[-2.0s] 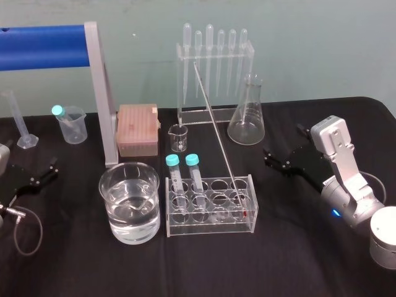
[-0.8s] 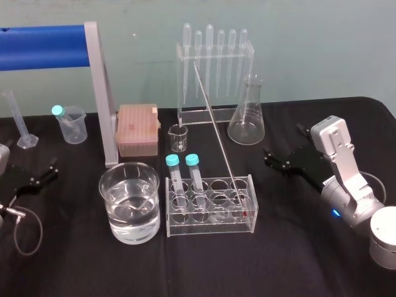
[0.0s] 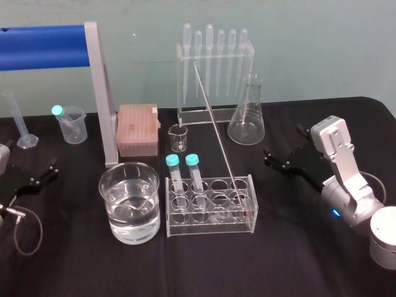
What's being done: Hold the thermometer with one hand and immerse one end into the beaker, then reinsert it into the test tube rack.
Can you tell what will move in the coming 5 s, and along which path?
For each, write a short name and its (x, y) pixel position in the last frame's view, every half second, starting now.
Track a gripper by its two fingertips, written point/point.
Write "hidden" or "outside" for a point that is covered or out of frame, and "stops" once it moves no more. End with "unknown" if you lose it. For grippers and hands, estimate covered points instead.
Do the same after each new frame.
robot's right gripper: (264, 146)/(296, 127) (271, 129)/(305, 113) (254, 87)/(289, 72) (208, 77)/(242, 61) (190, 94)/(223, 78) (193, 109)/(223, 97) (191, 109)/(222, 96) (186, 106)/(217, 92) (184, 108)/(215, 94) (186, 106)/(213, 94) (193, 103)/(207, 97)

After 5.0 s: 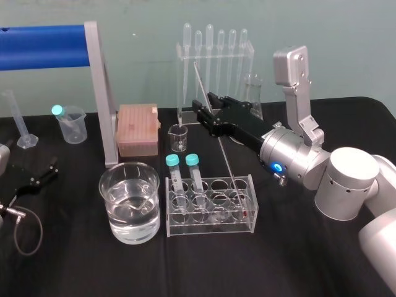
glass thermometer with red bulb: (220, 139) (220, 139) (220, 139) (224, 106) (219, 63) (186, 53) (150, 63) (118, 88) (110, 108) (111, 123) (113, 133)
robot's right gripper: (193, 103)/(207, 97) (201, 101)/(203, 100) (201, 101)/(203, 100) (209, 72)/(212, 71) (212, 13)/(215, 12) outside (128, 10)/(130, 8) (99, 43)/(101, 41) (88, 73)/(90, 71) (90, 89)/(92, 87) (92, 99)/(93, 97)

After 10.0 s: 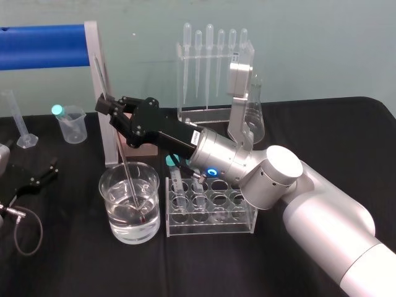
glass thermometer with red bulb: (118, 138) (118, 138) (118, 138) (118, 138) (118, 138) (118, 138) (118, 138) (118, 138) (118, 137) (126, 131) (168, 102)
robot's right gripper: (97, 101)/(99, 99) (97, 101)/(99, 99) (97, 101)/(99, 99) (97, 101)/(99, 99) (97, 101)/(99, 99) (97, 101)/(99, 99) (97, 101)/(99, 99) (97, 101)/(99, 99) (97, 101)/(99, 99) (97, 98)/(99, 96) (108, 58)/(109, 55)

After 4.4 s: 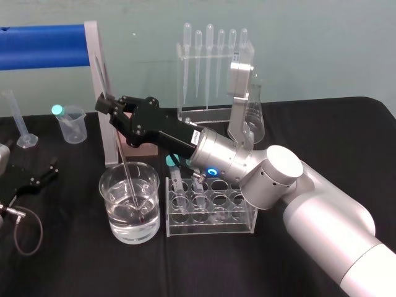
glass thermometer with red bulb: (118, 137) (160, 108) (201, 78) (238, 59) (255, 82) (252, 97) (243, 105) (237, 115) (235, 123) (235, 130) (235, 136)
robot's right gripper: (97, 101)/(99, 99) (105, 68)/(106, 66) outside (239, 13)/(241, 11) (255, 44)/(257, 42) (245, 61)/(247, 59) (236, 68)/(238, 66) (229, 77)/(231, 75) (224, 91)/(226, 90) (225, 98)/(227, 97) (225, 100)/(227, 99)

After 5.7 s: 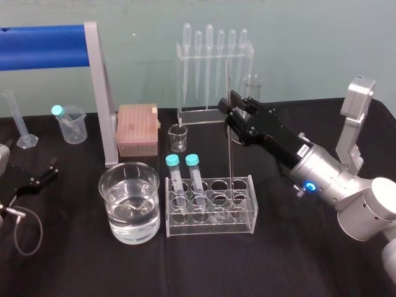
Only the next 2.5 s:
glass thermometer with red bulb: (230, 138) (220, 140) stops
robot's right gripper: (221, 100)/(228, 95) (214, 104)/(232, 91) (212, 106)/(235, 89) (248, 94)/(282, 83) (278, 121)/(313, 115) (270, 131)/(303, 125)

